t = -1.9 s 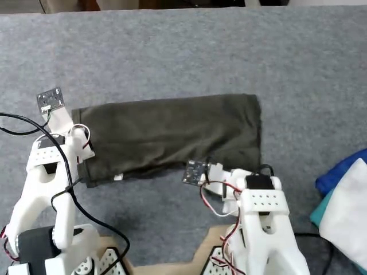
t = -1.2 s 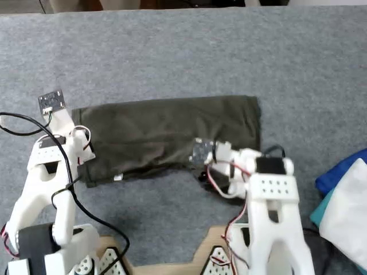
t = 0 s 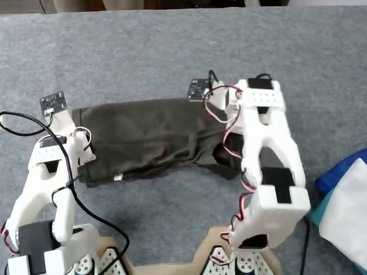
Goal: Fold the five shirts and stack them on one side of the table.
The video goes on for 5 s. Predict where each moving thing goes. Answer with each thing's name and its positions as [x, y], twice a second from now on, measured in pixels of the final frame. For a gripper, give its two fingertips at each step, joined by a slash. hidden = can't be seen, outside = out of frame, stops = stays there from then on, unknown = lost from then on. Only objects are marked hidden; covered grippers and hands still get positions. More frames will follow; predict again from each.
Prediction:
left gripper: [83, 164]/[78, 166] [83, 164]/[78, 166] [83, 164]/[78, 166] [83, 164]/[78, 166] [84, 164]/[79, 166] [84, 164]/[79, 166] [84, 164]/[79, 166] [84, 164]/[79, 166] [84, 164]/[79, 166] [84, 164]/[79, 166] [107, 162]/[100, 163]
right gripper: [237, 119]/[239, 131] [241, 143]/[243, 156] [242, 171]/[243, 184] [239, 184]/[240, 198] [239, 183]/[239, 195] [239, 172]/[240, 185] [236, 191]/[237, 204] [234, 191]/[234, 203] [237, 176]/[238, 182] [233, 145]/[233, 149] [246, 145]/[245, 149]

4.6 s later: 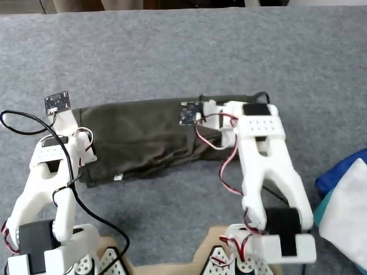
left gripper: [84, 164]/[79, 166] [112, 161]/[105, 162] [141, 158]/[132, 158] [170, 155]/[159, 154] [201, 149]/[184, 148] [208, 140]/[192, 139] [212, 147]/[196, 145] [198, 149]/[194, 148] [194, 143]/[190, 142] [190, 137]/[185, 137] [186, 131]/[181, 131]
right gripper: [231, 142]/[231, 146] [249, 145]/[249, 149] [268, 149]/[266, 153] [285, 154]/[282, 158] [293, 160]/[289, 163] [295, 161]/[291, 164] [295, 161]/[291, 164] [295, 161]/[291, 164] [281, 147]/[277, 150] [268, 133]/[264, 136] [255, 119]/[250, 121]

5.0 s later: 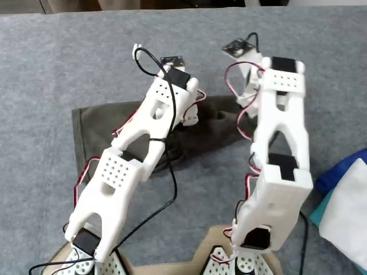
left gripper: [186, 131]/[181, 131] [190, 127]/[179, 128] [194, 124]/[176, 124] [132, 113]/[119, 116] [119, 132]/[112, 133] [119, 133]/[112, 135] [118, 134]/[111, 135] stops
right gripper: [255, 119]/[250, 121] [262, 121]/[257, 124] [270, 124]/[265, 127] [236, 126]/[231, 129] [258, 142]/[253, 144] [261, 143]/[256, 146] [255, 133]/[251, 136] [246, 123]/[242, 126] [251, 126]/[247, 129] [243, 142]/[239, 145] [236, 130]/[231, 133]

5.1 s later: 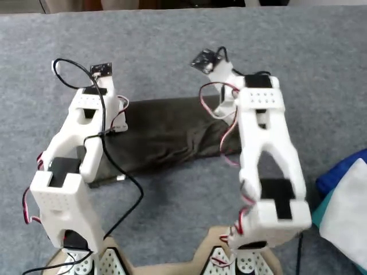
left gripper: [116, 136]/[110, 137] [111, 135]/[104, 137] [107, 135]/[101, 137] [107, 135]/[101, 137] [107, 135]/[101, 137] [108, 134]/[101, 136] [108, 130]/[101, 133] [95, 127]/[87, 129] [86, 123]/[78, 126] [95, 129]/[85, 132] [102, 171]/[91, 172]
right gripper: [235, 127]/[230, 130] [217, 135]/[212, 138] [206, 135]/[202, 138] [207, 136]/[202, 139] [204, 143]/[199, 146] [203, 130]/[199, 133] [223, 117]/[218, 119] [237, 118]/[232, 120] [249, 115]/[245, 118] [250, 109]/[246, 111] [243, 138]/[238, 140]

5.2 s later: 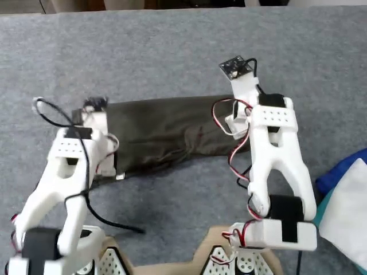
dark olive shirt: [165, 134] [165, 134] [165, 134] [165, 134] [165, 134] [166, 134] [185, 129] [213, 127] [219, 127] [221, 127] [222, 127]
left gripper: [104, 180]/[93, 180] [106, 191]/[96, 190] [95, 175]/[81, 176] [94, 147]/[72, 154] [94, 145]/[72, 151] [88, 148]/[83, 148] [131, 118]/[126, 117] [207, 125]/[202, 124] [236, 125]/[232, 124] [257, 127]/[243, 126] [232, 109]/[213, 110]
right gripper: [244, 144]/[240, 146] [253, 152]/[249, 154] [263, 131]/[257, 134] [267, 126]/[256, 129] [268, 125]/[256, 128] [268, 124]/[256, 128] [304, 126]/[292, 127] [338, 127]/[326, 124] [338, 127]/[326, 124] [337, 127]/[325, 124] [319, 124]/[308, 123]

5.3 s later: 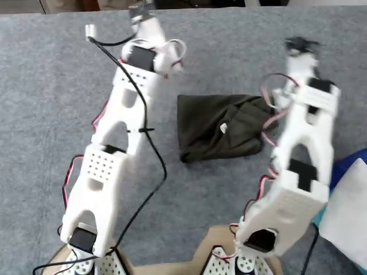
dark olive shirt: [222, 127] [222, 127] [223, 127] [225, 127] [228, 130] stops
left gripper: [179, 80]/[163, 85] [137, 81]/[124, 88] [136, 85]/[125, 91] [136, 85]/[126, 91] [136, 85]/[126, 91] [136, 85]/[126, 91] [137, 86]/[126, 92] [141, 89]/[130, 93] [152, 98]/[142, 101] [166, 109]/[157, 110] [179, 119]/[171, 119]
right gripper: [293, 120]/[283, 121] [242, 109]/[236, 111] [238, 121]/[234, 124] [254, 137]/[249, 140] [271, 160]/[267, 163] [262, 146]/[257, 149] [258, 151]/[253, 154] [267, 157]/[262, 159] [272, 160]/[267, 162] [275, 162]/[271, 165] [279, 165]/[274, 167]

